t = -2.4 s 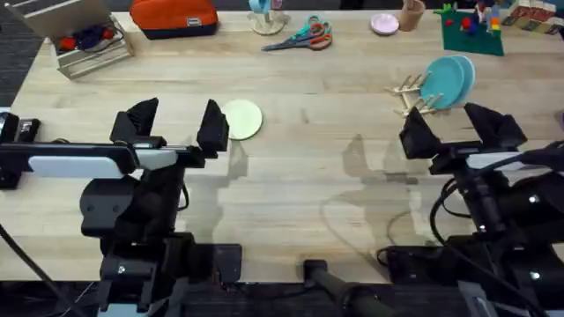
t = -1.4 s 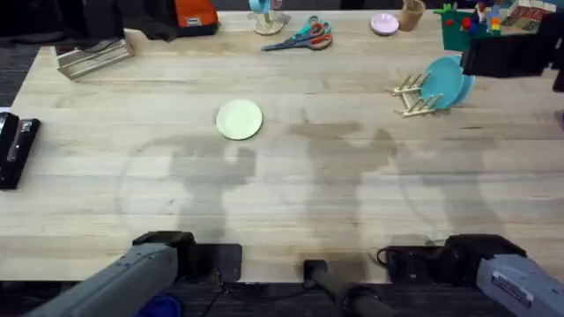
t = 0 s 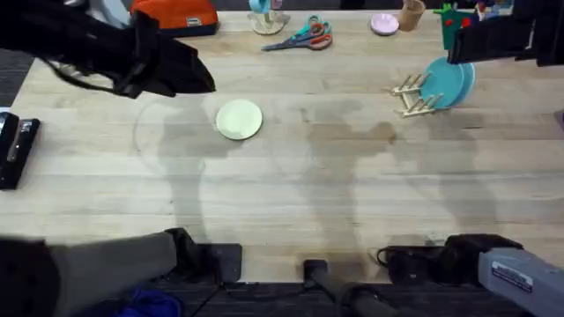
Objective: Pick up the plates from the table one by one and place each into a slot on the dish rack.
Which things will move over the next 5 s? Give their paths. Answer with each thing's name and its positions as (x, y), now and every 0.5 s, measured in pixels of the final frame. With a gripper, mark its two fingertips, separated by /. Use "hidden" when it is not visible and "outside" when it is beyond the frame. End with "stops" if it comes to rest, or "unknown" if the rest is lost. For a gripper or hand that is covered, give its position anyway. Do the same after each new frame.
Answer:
robot's left gripper: (210, 84)/(210, 84) (221, 87)/(221, 87) (224, 93)/(224, 93) (226, 102)/(226, 102) (224, 114)/(224, 114) (231, 118)/(231, 118) stops
robot's right gripper: (457, 57)/(520, 54) (457, 57)/(520, 54) (457, 57)/(520, 54) (457, 57)/(520, 54) (457, 57)/(520, 54) (457, 57)/(520, 54) (456, 59)/(519, 56) (399, 56)/(442, 65) (322, 74)/(357, 80) (274, 90)/(307, 94) (243, 94)/(276, 104)

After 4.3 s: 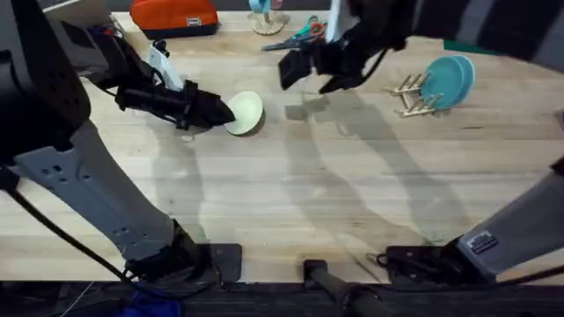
pale green plate: (243, 114) (243, 114) (243, 114) (242, 112) (240, 111) (250, 108) (267, 104) (303, 88) (354, 69) (389, 60) (395, 56)
robot's left gripper: (232, 117)/(232, 117) (232, 117)/(232, 117) (232, 117)/(232, 117) (232, 117)/(232, 117) (230, 115)/(230, 115) (230, 116)/(230, 116) (208, 108)/(208, 108) (178, 97)/(178, 97) (167, 114)/(167, 114) (158, 115)/(175, 115) (140, 116)/(193, 117)
robot's right gripper: (288, 85)/(321, 89) (252, 96)/(285, 103) (237, 96)/(270, 108) (243, 109)/(254, 113) (247, 107)/(248, 108) (247, 113)/(247, 113) (267, 114)/(267, 114) (305, 79)/(305, 79) (366, 67)/(367, 67) (400, 57)/(401, 57) (401, 56)/(401, 56)

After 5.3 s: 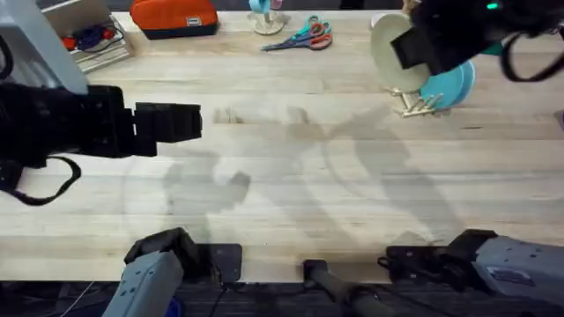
pale green plate: (401, 53) (486, 34) (516, 39) (488, 48) (472, 55) (465, 58) (458, 61) (451, 65) (446, 70) (441, 76) (436, 81)
robot's right gripper: (412, 50)/(412, 50) (499, 34)/(500, 34) (539, 36)/(539, 36) (496, 50)/(496, 50) (487, 52)/(487, 52) (474, 54)/(475, 54) (462, 60)/(462, 60) (461, 60)/(462, 60) (454, 66)/(454, 66) (448, 72)/(448, 72) (445, 75)/(445, 75)

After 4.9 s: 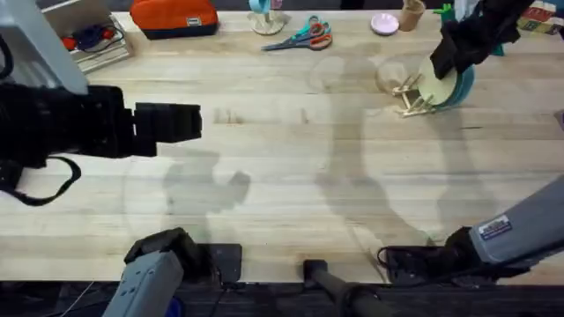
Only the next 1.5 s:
robot's right gripper: (445, 75)/(445, 75) (440, 76)/(449, 74) (440, 76)/(449, 74) (471, 50)/(487, 46)

